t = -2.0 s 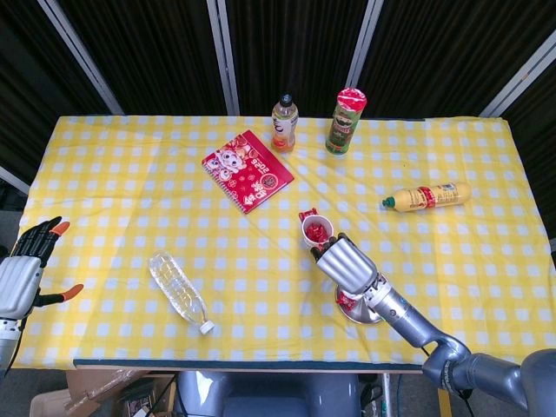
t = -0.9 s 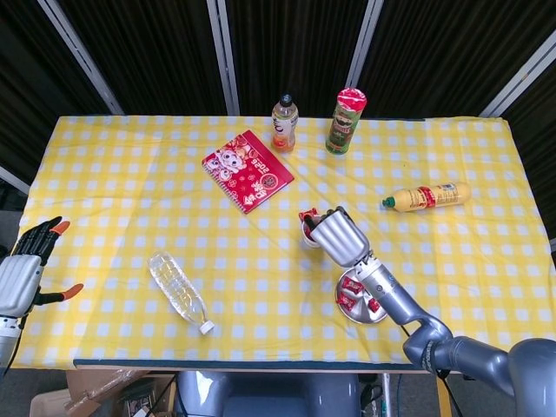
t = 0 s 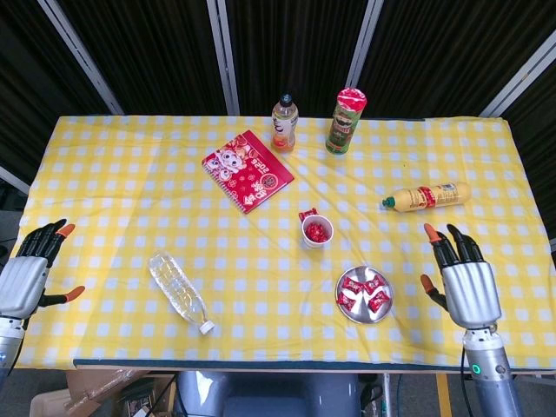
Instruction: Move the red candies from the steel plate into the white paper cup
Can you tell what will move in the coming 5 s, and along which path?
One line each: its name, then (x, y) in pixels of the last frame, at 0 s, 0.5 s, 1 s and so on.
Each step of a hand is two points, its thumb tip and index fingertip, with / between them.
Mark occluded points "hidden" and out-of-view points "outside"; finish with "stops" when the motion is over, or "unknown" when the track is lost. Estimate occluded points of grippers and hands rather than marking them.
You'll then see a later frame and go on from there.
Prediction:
left robot hand: (84, 288)/(74, 225) (108, 255)/(110, 195) (193, 210)/(212, 170) (251, 202)/(268, 181) (282, 205)/(296, 189) (297, 214)/(309, 198) (304, 219)/(314, 204) (306, 218)/(314, 206) (300, 217)/(307, 209) (295, 214)/(303, 207) (298, 212)/(307, 204)
right robot hand: (423, 276)/(427, 225) (453, 288)/(465, 235) (455, 286)/(470, 232) (458, 286)/(475, 232) (458, 285)/(475, 232) (457, 285)/(474, 232) (456, 286)/(472, 233) (453, 287)/(468, 234) (451, 288)/(465, 235) (449, 289)/(462, 237) (447, 290)/(458, 239)

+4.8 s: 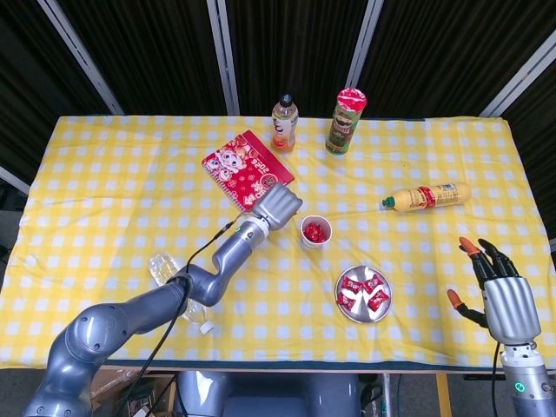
red wrapped candy: (346, 301) (346, 301) (346, 301) (346, 301) (346, 301) (346, 301) (346, 301) (345, 301) (345, 298) (343, 295) (337, 278)
left robot hand: (293, 210)/(301, 202) (307, 214)/(317, 206) (320, 221)/(332, 211) (311, 224)/(340, 187) (246, 225)/(268, 162) (139, 272)/(141, 210) (87, 295)/(79, 234) stops
right robot hand: (448, 290)/(460, 238) (445, 291)/(455, 239) (445, 291)/(455, 239) (450, 289)/(461, 238) (454, 288)/(467, 235) (431, 298)/(437, 244) (391, 311)/(390, 265) (354, 316)/(349, 286) (348, 307)/(343, 290) (345, 300)/(341, 288) (338, 284)/(337, 271)

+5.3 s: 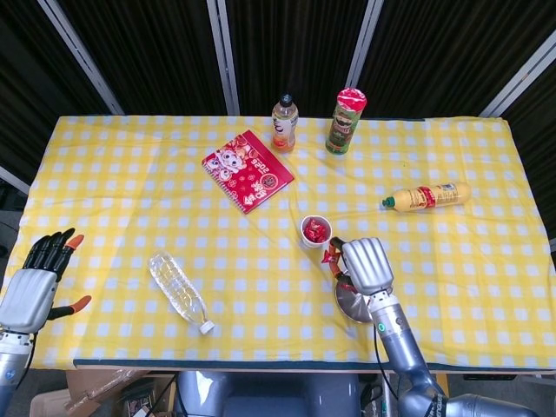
red wrapped candy: (331, 257) (322, 236) (321, 229) stops
red wrapped candy: (352, 285) (352, 285) (352, 285) (352, 285) (352, 285) (351, 285) (351, 282) (350, 278) (340, 241) (323, 235) (318, 230)
right robot hand: (332, 263)/(332, 249) (322, 242)/(320, 228) (324, 237)/(320, 218) (337, 246)/(332, 218) (351, 275)/(348, 248) (353, 290)/(350, 268) (351, 290)/(350, 272) (350, 284)/(350, 269) (340, 247)/(342, 232) (325, 241)/(323, 227) (321, 236)/(317, 220)

